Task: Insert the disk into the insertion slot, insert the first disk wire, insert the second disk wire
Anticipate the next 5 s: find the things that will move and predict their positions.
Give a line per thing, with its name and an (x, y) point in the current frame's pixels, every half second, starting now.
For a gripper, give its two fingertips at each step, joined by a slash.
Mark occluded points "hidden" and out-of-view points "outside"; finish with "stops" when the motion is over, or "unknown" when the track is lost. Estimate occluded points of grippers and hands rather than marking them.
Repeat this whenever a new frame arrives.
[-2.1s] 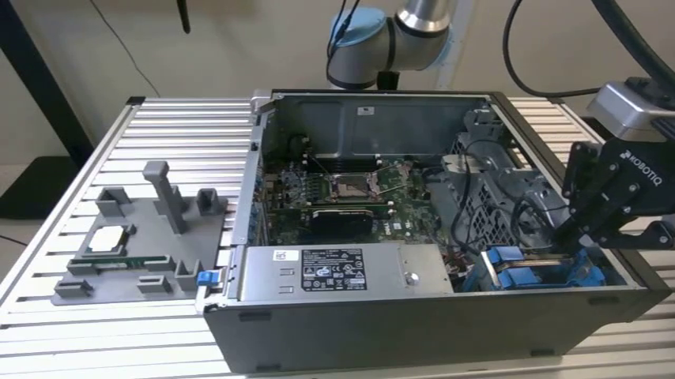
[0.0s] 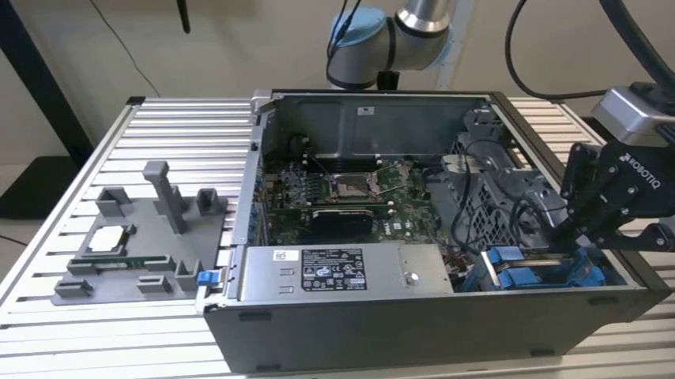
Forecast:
gripper: (562, 246)/(562, 246) (563, 246)/(563, 246) (561, 246)/(561, 246) (559, 244)/(559, 244) (560, 243)/(560, 243) (560, 243)/(560, 243) (560, 244)/(560, 244) (560, 245)/(560, 245) (558, 247)/(558, 247) (544, 213)/(586, 277) (546, 209)/(589, 273)

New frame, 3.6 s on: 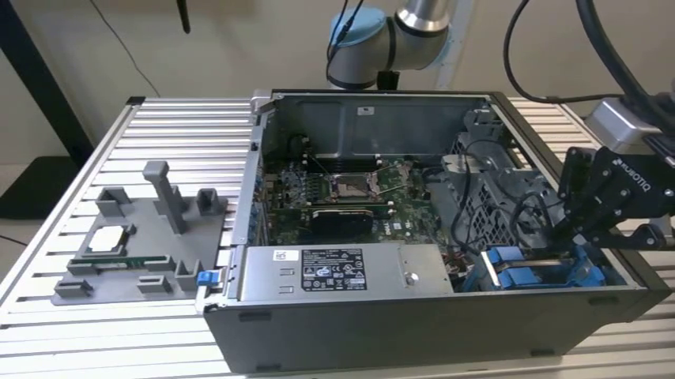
gripper: (560, 245)/(560, 245) (557, 248)/(557, 248) (544, 212)/(586, 277) (547, 208)/(590, 272) (550, 202)/(595, 266) (550, 196)/(596, 261) (548, 193)/(594, 258) (549, 189)/(596, 254) (550, 187)/(597, 252) (551, 186)/(599, 251) (556, 182)/(605, 247)

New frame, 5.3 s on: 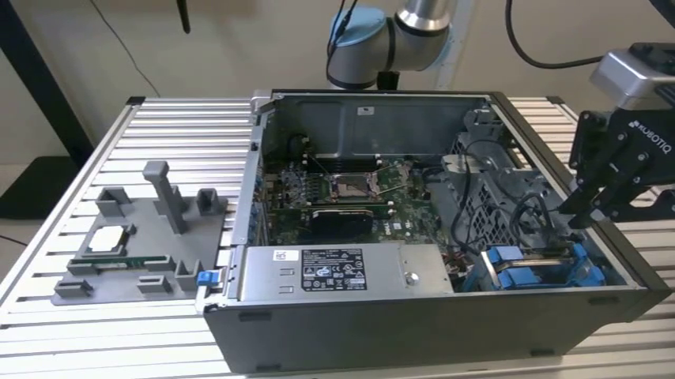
gripper: (559, 181)/(609, 246) (565, 179)/(616, 244) (567, 178)/(618, 243) (568, 177)/(619, 242) (569, 177)/(621, 242) (571, 177)/(624, 242) stops

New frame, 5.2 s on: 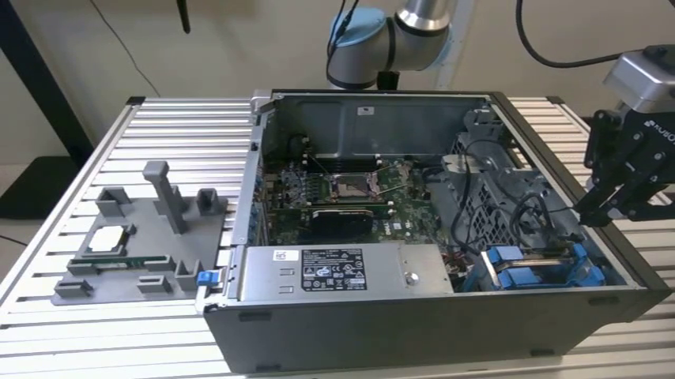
gripper: (575, 180)/(627, 245) (575, 180)/(627, 245) (574, 180)/(626, 245) (573, 182)/(625, 246) (573, 182)/(624, 247) (572, 183)/(623, 248) (571, 185)/(622, 249) (586, 223)/(586, 223) (586, 223)/(586, 223) (582, 223)/(582, 223) (574, 220)/(574, 220)

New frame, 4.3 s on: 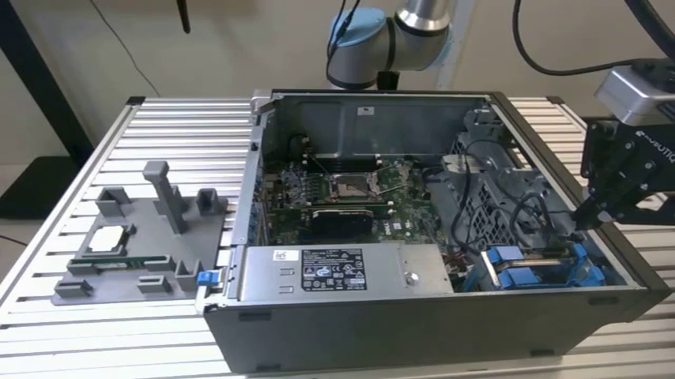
gripper: (585, 223)/(585, 223) (576, 222)/(576, 222) (570, 217)/(570, 217) (566, 210)/(566, 210) (561, 203)/(561, 203) (555, 197)/(555, 197) (539, 198)/(539, 198) (534, 202)/(534, 202) (531, 208)/(531, 208) (531, 214)/(531, 214) (534, 220)/(534, 220)

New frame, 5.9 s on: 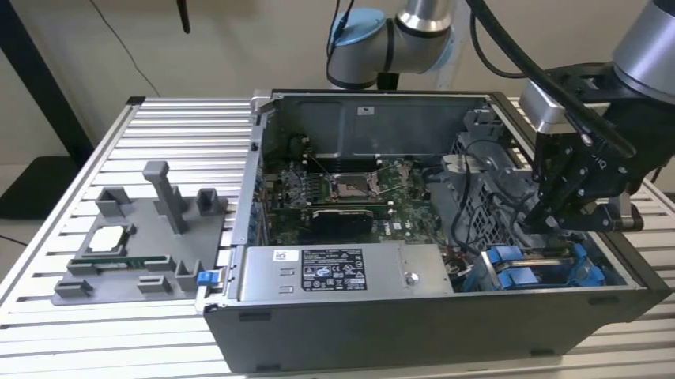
gripper: (538, 227)/(538, 227) (536, 230)/(536, 230) (535, 234)/(535, 234) (538, 237)/(538, 237) (542, 240)/(542, 240) (544, 242)/(544, 242) (543, 244)/(543, 244) (542, 246)/(542, 246) (540, 249)/(540, 249) (534, 204)/(570, 269) (541, 193)/(580, 258)

